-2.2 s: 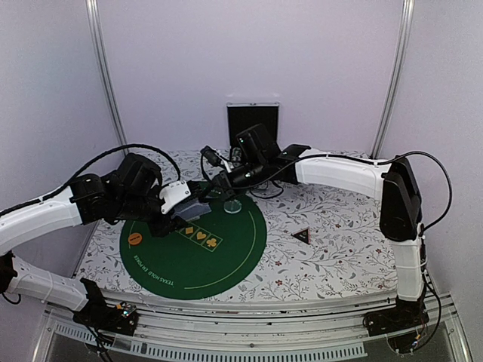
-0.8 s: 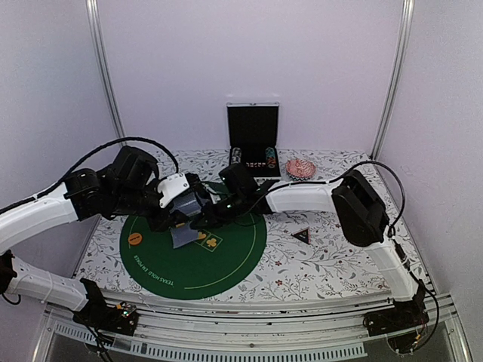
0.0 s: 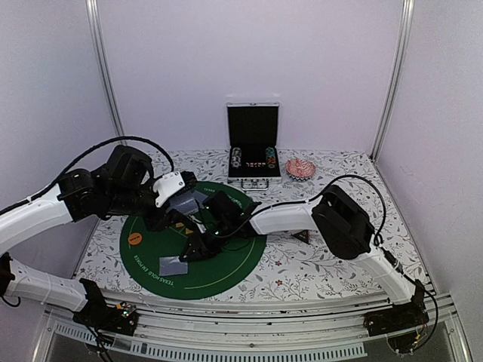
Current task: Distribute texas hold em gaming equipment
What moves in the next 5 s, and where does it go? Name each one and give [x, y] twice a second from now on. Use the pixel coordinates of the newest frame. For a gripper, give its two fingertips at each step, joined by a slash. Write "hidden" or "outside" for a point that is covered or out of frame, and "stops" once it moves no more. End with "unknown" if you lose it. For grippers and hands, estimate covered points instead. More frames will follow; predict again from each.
deck of blue-backed cards: [182, 203] [183, 203] [186, 210] [186, 213] stops
blue-backed playing card: [182, 201] [183, 202] [187, 207] [189, 212] [197, 204] [208, 188] [222, 167] [213, 179] [203, 189] stops
robot's left gripper: [177, 200]/[185, 218] [178, 199]/[185, 217] [182, 205]/[189, 223] [185, 207]/[190, 226] [185, 209]/[190, 228] [185, 209]/[190, 228] [184, 210]/[190, 229] [182, 209]/[188, 228] stops
robot's right gripper: [180, 261]/[187, 261] [212, 247]/[223, 247] [196, 199]/[211, 194] [188, 210]/[203, 205] [198, 207]/[209, 203] [207, 201]/[208, 200] [226, 165]/[227, 165] [219, 176]/[219, 176] [207, 187]/[207, 187] stops

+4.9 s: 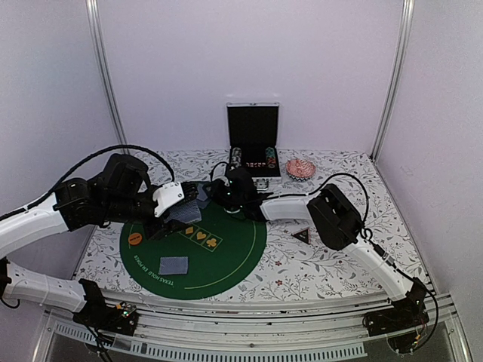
blue-backed playing card: [184, 212] [184, 212] [184, 211] [184, 212] [186, 214] [186, 217] [186, 216] [186, 217] [190, 216] [193, 214] [199, 209]
robot's right gripper: [204, 187]/[208, 191] [203, 188]/[213, 193] [196, 172]/[217, 173] [201, 181]/[211, 171] [187, 206]/[197, 197] [191, 208]/[205, 198] [194, 206]/[205, 196] [192, 216]/[205, 207] [199, 211]/[209, 204] [202, 208]/[203, 207] [207, 201]/[207, 201]

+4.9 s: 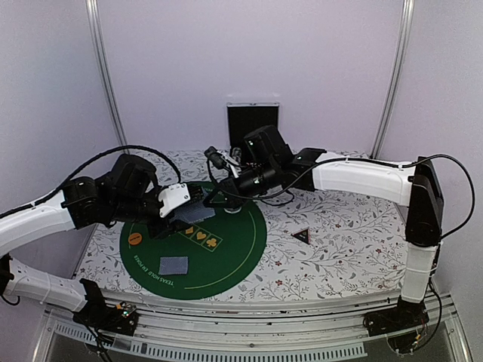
blue-backed playing card: [197, 211] [213, 194] [209, 192] [202, 210] [201, 214] [201, 217] [199, 219] [197, 217] [200, 213] [204, 209] [207, 206]
robot's right gripper: [206, 203]/[206, 203] [222, 187]/[223, 187] [219, 187]/[219, 187] [211, 204]/[211, 203] [209, 208]/[210, 208] [210, 213]/[210, 212] [206, 213]/[206, 213] [198, 212]/[199, 209] [203, 209]/[207, 204] [206, 205]/[211, 200] [211, 203]/[213, 201]

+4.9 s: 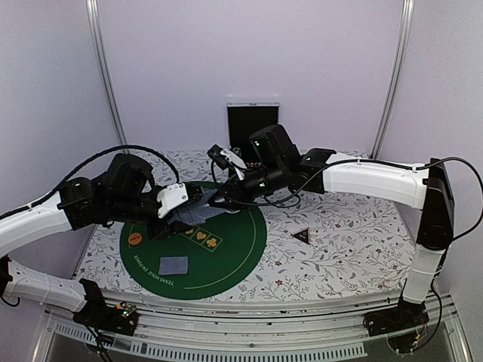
blue-backed playing card: [207, 206] [212, 204] [216, 200] [245, 195] [269, 192] [184, 250] [176, 261] [179, 263] [184, 263] stops
robot's right gripper: [210, 203]/[213, 200] [214, 201]/[216, 200] [218, 197]/[218, 196] [231, 180]/[231, 180] [275, 189]/[275, 189] [188, 246]/[189, 246] [179, 258]/[182, 260] [179, 259]/[188, 265] [184, 249]/[196, 256] [182, 251]/[194, 259] [181, 255]/[198, 263]

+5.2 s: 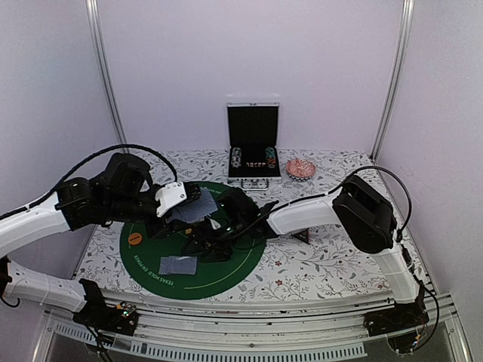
deck of blue-backed cards: [186, 213] [185, 213] [186, 214] [191, 220] [204, 233] [217, 246] [228, 258] [236, 264] stops
blue-backed playing card with black pips: [198, 206] [198, 205] [198, 206] [206, 206] [225, 196] [244, 185] [259, 179] [265, 182] [263, 184] [232, 199] [225, 199]
robot's left gripper: [185, 206]/[190, 226] [184, 205]/[189, 225] [185, 206]/[190, 227] [187, 209]/[192, 230] [188, 210]/[193, 231] [206, 226]/[209, 245] [230, 256]/[232, 271] [236, 254]/[240, 278] [234, 220]/[238, 256] [205, 185]/[208, 200] [208, 194]/[209, 205]
robot's right gripper: [182, 252]/[201, 260] [207, 248]/[227, 254] [228, 188]/[238, 184] [210, 209]/[214, 206] [221, 202]/[221, 202] [264, 173]/[264, 173] [272, 179]/[272, 179] [277, 182]/[278, 182] [278, 182]/[279, 182] [248, 197]/[248, 196] [241, 196]/[241, 195]

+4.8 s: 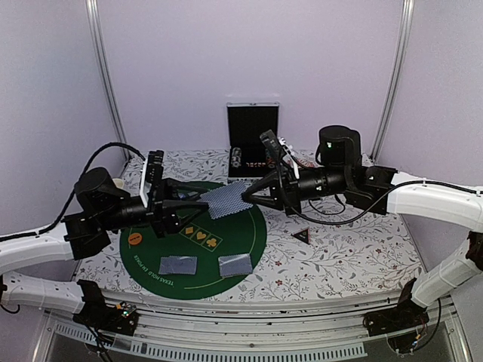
blue-backed playing card with black pips: [226, 200] [224, 197] hidden hidden hidden [165, 215] [164, 212] stops
robot's left gripper: [206, 190]/[208, 203] [209, 198]/[209, 199] [187, 174]/[187, 174] [146, 191]/[146, 191] [158, 210]/[158, 210] [159, 225]/[158, 227] [155, 217]/[154, 220] [154, 210]/[152, 222] [142, 196]/[143, 213] [200, 215]/[206, 246] [216, 255]/[217, 289]
robot's right gripper: [242, 197]/[242, 197] [241, 196]/[240, 196] [249, 197]/[258, 177] [263, 215]/[268, 189] [270, 217]/[274, 189] [271, 218]/[274, 190] [270, 219]/[273, 192] [270, 220]/[273, 193] [263, 212]/[276, 194] [242, 251]/[265, 246] [234, 257]/[260, 251]

